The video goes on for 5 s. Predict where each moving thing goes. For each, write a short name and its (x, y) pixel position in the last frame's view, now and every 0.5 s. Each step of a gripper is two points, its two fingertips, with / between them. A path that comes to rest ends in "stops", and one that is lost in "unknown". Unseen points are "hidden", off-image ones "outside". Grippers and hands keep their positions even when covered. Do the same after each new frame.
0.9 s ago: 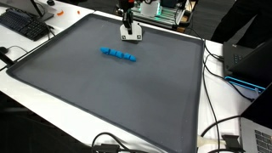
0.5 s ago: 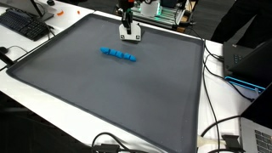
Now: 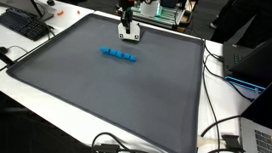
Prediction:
gripper: (129, 33)/(128, 33) (128, 33)/(128, 33) (129, 32)/(129, 32) (129, 31)/(129, 32) (129, 33)/(129, 33) (128, 34)/(128, 34) (128, 34)/(128, 35) (128, 34)/(128, 35) (125, 27)/(123, 32) (123, 9)/(124, 16) outside/(129, 2)

